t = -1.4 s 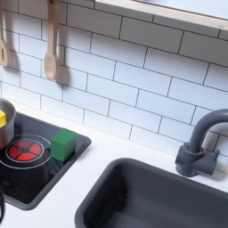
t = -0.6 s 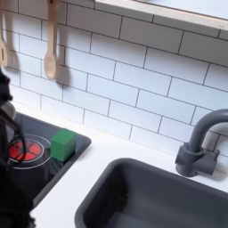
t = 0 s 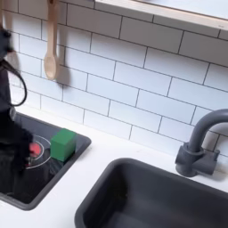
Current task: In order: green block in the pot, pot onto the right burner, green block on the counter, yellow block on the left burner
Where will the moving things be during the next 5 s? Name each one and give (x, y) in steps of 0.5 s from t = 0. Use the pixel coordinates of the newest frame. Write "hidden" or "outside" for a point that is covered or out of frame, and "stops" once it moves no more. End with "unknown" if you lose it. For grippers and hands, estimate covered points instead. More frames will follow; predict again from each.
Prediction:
gripper: outside outside (7, 138) (22, 128) (39, 121) (53, 115) (58, 117) (57, 123) (58, 129) (59, 136) (62, 140)

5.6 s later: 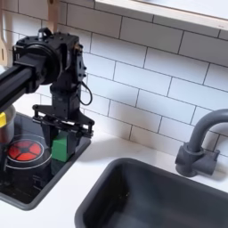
green block: (63, 146) (61, 137) (57, 121) (44, 100) (26, 76) (8, 66) hidden hidden hidden hidden hidden
gripper: (62, 142) (61, 139) (61, 116) (46, 85) (22, 68) (3, 57) outside outside outside outside outside

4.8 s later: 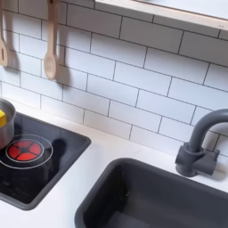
steel pot: (0, 124) (0, 124) (0, 124) (0, 124) (0, 124) (0, 125) (2, 128) (5, 133) (10, 138) (13, 139) (13, 139)
yellow pentagonal block: (0, 120) (0, 120) (0, 120) (0, 120) (0, 120) (1, 121) (3, 125) (11, 129) (20, 133) (22, 134) (22, 134)
gripper: outside outside outside outside outside outside outside outside (11, 142) (14, 135) (15, 114)

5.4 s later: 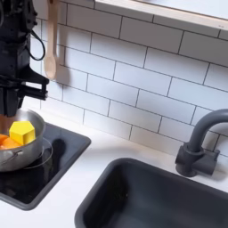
gripper: (10, 103) outside outside outside outside outside outside outside outside outside outside

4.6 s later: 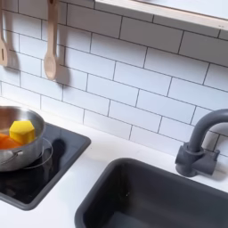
yellow pentagonal block: (22, 134) (25, 133) (27, 131) (28, 129) stops
orange toy carrot: (7, 144) (9, 142) (12, 141) (14, 140) stops

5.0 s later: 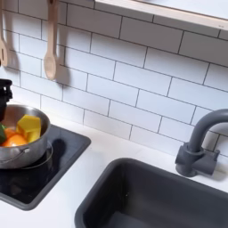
green block: (0, 134) (0, 134) (0, 133) (0, 133) (0, 132) (0, 131) (0, 130) (0, 130) (2, 123) (6, 111) (24, 102)
steel pot: (17, 137) (17, 137) (17, 137) (17, 137) (16, 137) (16, 139) (16, 140) (18, 141) stops
yellow pentagonal block: (28, 129) (28, 129) (30, 129) (31, 129) (30, 129) (32, 132) (33, 133) (35, 136) (33, 137) (31, 138) (31, 138)
orange toy carrot: (14, 140) (14, 140) (14, 140) (14, 140) (13, 140) (12, 142) (12, 143) (12, 144) (10, 144) stops
gripper: outside outside outside outside outside outside outside outside outside (4, 102) (21, 87)

